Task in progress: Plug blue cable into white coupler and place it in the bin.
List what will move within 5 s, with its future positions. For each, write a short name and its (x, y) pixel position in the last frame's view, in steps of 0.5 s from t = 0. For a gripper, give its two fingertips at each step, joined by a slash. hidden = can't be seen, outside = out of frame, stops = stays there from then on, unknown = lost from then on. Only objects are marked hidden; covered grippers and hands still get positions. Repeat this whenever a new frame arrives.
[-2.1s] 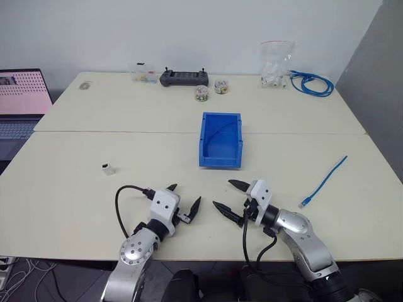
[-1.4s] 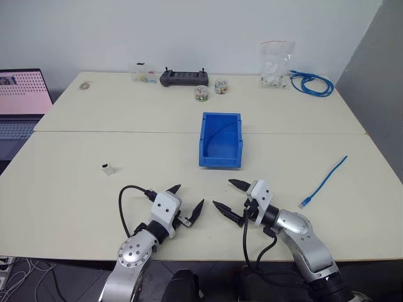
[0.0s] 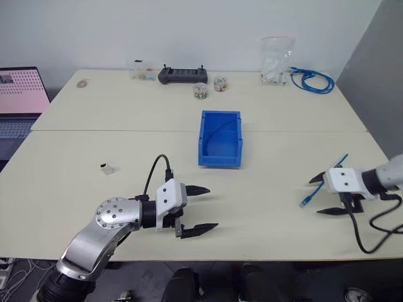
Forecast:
short blue ethernet cable: (324, 182) (326, 182) (333, 188) (284, 199) (241, 206) (242, 206) (241, 206) (241, 205) (257, 174) (272, 145) (272, 143)
left gripper: (210, 191)/(219, 224) (215, 187)/(224, 221) (214, 189)/(222, 221) (189, 198)/(196, 229) (171, 199)/(176, 229) (179, 187)/(185, 216) (190, 185)/(193, 209) (196, 201)/(196, 209) (210, 186)/(210, 192) (223, 170)/(223, 175) (221, 174)/(221, 178)
right gripper: (309, 182)/(316, 212) (309, 191)/(313, 200) (307, 195)/(308, 198) (252, 200)/(252, 203) (211, 199)/(210, 207) (224, 189)/(225, 216) (232, 193)/(226, 219) (237, 193)/(231, 218) (242, 198)/(235, 223) (244, 196)/(237, 220) (230, 170)/(224, 185)

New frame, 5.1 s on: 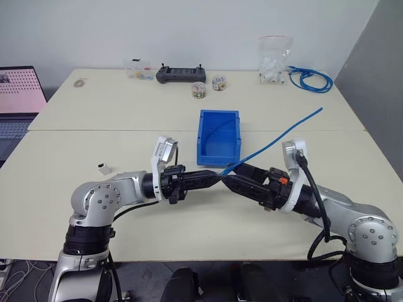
short blue ethernet cable: (273, 143) (273, 140) (272, 140) (268, 143) (265, 143) (261, 143) (261, 143) (261, 143) (266, 145) (271, 148) (265, 151)
white coupler: (108, 169) (108, 169) (108, 169) (108, 169) (108, 169) (108, 169) (108, 169) (108, 169) (149, 182) (190, 196) (210, 207)
left gripper: (220, 174)/(221, 178) (221, 176)/(222, 179) (216, 176)/(218, 182) (188, 176)/(198, 184) (135, 177)/(158, 180) (95, 175)/(125, 173) (97, 170)/(124, 167) (103, 170)/(115, 167) (147, 182)/(156, 185) (191, 195)/(197, 202) (212, 204)/(216, 215)
right gripper: (227, 165)/(221, 178) (225, 167)/(221, 172) (222, 169)/(220, 173) (220, 172)/(218, 176) (220, 173)/(218, 176) (216, 174)/(214, 178) (217, 174)/(215, 178) (217, 174)/(215, 178) (220, 177)/(218, 181) (224, 180)/(222, 184) (222, 189)/(221, 193)

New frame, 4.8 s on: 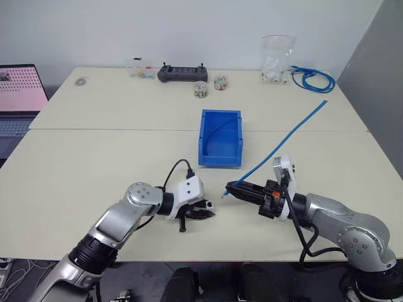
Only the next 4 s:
short blue ethernet cable: (276, 148) (249, 154) (241, 155) (234, 157) (224, 160) (219, 161) (219, 164) (261, 102) (240, 83)
white coupler: (209, 206) (212, 208) (213, 209) (213, 209) (213, 209) (212, 211) (213, 213) (213, 161) (214, 137)
left gripper: (211, 203)/(215, 214) (214, 205)/(218, 215) (214, 205)/(219, 216) (214, 205)/(219, 216) (214, 206)/(219, 216) (213, 207)/(217, 218) (214, 209)/(219, 220) (185, 173)/(196, 196) (183, 153)/(198, 177)
right gripper: (227, 183)/(225, 187) (215, 197)/(214, 202) (212, 197)/(211, 203) (211, 198)/(210, 203) (210, 200)/(210, 206) (208, 202)/(208, 208) (208, 204)/(208, 210) (217, 148)/(216, 153) (227, 111)/(222, 116)

